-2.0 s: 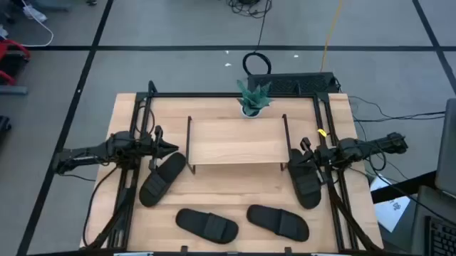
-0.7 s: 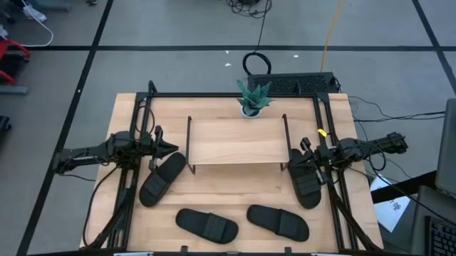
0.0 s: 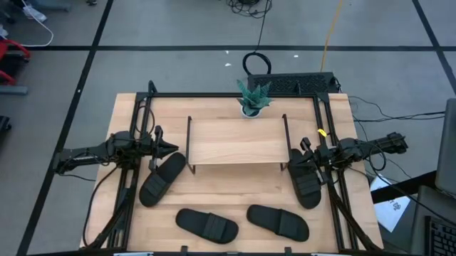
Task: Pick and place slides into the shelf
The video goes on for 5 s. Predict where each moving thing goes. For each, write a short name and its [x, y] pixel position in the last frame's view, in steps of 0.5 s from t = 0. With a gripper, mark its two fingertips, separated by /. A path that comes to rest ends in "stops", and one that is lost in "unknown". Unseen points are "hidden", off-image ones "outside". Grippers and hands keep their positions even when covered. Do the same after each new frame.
robot's left gripper: [178, 147]/[178, 149] [178, 147]/[178, 149] [178, 147]/[178, 149] [178, 147]/[178, 149] [178, 147]/[178, 149] [178, 147]/[178, 148] [173, 141]/[173, 143] [172, 134]/[173, 136] stops
robot's right gripper: [292, 166]/[292, 166] [292, 166]/[292, 166] [292, 166]/[292, 166] [292, 166]/[292, 166] [292, 166]/[292, 166] [292, 164]/[292, 164] [292, 164]/[292, 164] [292, 165]/[292, 165] [292, 164]/[292, 164] [298, 156]/[298, 155] [307, 134]/[308, 126]

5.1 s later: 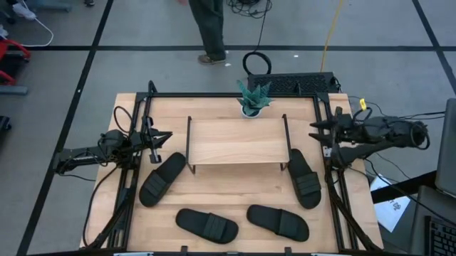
robot's right gripper: [308, 134]/[309, 126] [311, 158]/[312, 149] [309, 177]/[309, 169] [304, 175]/[305, 167] [306, 175]/[307, 168] [307, 176]/[308, 170] [308, 179]/[309, 172] [307, 184]/[308, 178] [306, 188]/[307, 181] [306, 195]/[306, 190] [308, 191]/[308, 191]

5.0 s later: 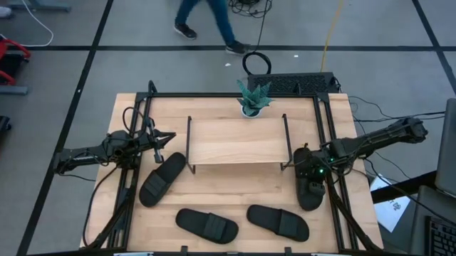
black slide sandal: [308, 179] [312, 167] [318, 156] [301, 150] [288, 148] [280, 145] [271, 143] [270, 140] [272, 138] [273, 142] [274, 146]
robot's right gripper: [308, 191]/[308, 191] [311, 181]/[311, 181] [317, 171]/[317, 171] [304, 165]/[304, 165] [282, 154]/[282, 154] [271, 153]/[271, 152] [269, 154]/[269, 154] [268, 159]/[268, 158] [270, 149]/[270, 149] [269, 146]/[269, 146] [271, 156]/[271, 156]

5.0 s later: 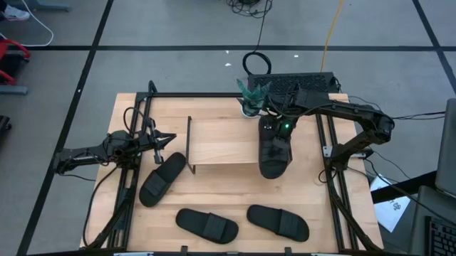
black slide sandal: [274, 146] [271, 142] [270, 141] stops
robot's right gripper: [271, 156]/[271, 156] [268, 150]/[268, 150] [266, 150]/[266, 150] [266, 151]/[267, 148] [266, 149]/[267, 143] [264, 149]/[266, 142] [260, 153]/[262, 146] [262, 149]/[264, 141] [264, 151]/[267, 144] stops

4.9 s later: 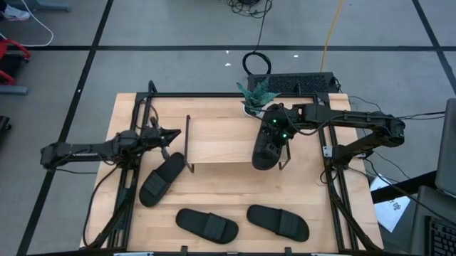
robot's right gripper: [263, 154]/[266, 147] [262, 153]/[264, 145] [264, 148]/[267, 140] [263, 150]/[265, 141] [264, 156]/[266, 148] [263, 148]/[266, 139] [265, 140]/[269, 130] [272, 136]/[273, 125] [253, 138]/[253, 137] [247, 152]/[247, 152] [249, 158]/[249, 158]

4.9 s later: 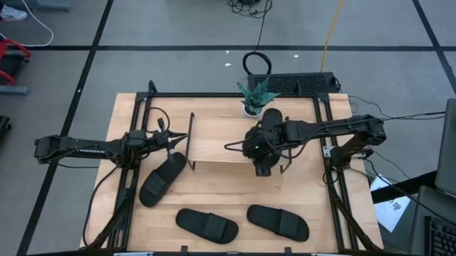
robot's left gripper: [187, 134]/[187, 135] [187, 134]/[187, 135] [186, 131]/[186, 132] [185, 129]/[186, 131] [185, 129]/[186, 131] [185, 129]/[186, 131] [186, 130]/[186, 132] [185, 129]/[186, 130] [182, 130]/[182, 132] [179, 138]/[179, 139] [176, 136]/[176, 136]
robot's right gripper: [249, 158]/[249, 158] [251, 159]/[251, 159] [253, 161]/[253, 161] [276, 179]/[276, 179] [283, 181]/[283, 181] [283, 168]/[283, 168] [282, 169]/[282, 169] [278, 177]/[278, 177] [294, 156]/[294, 156] [293, 150]/[293, 150] [305, 146]/[305, 146]

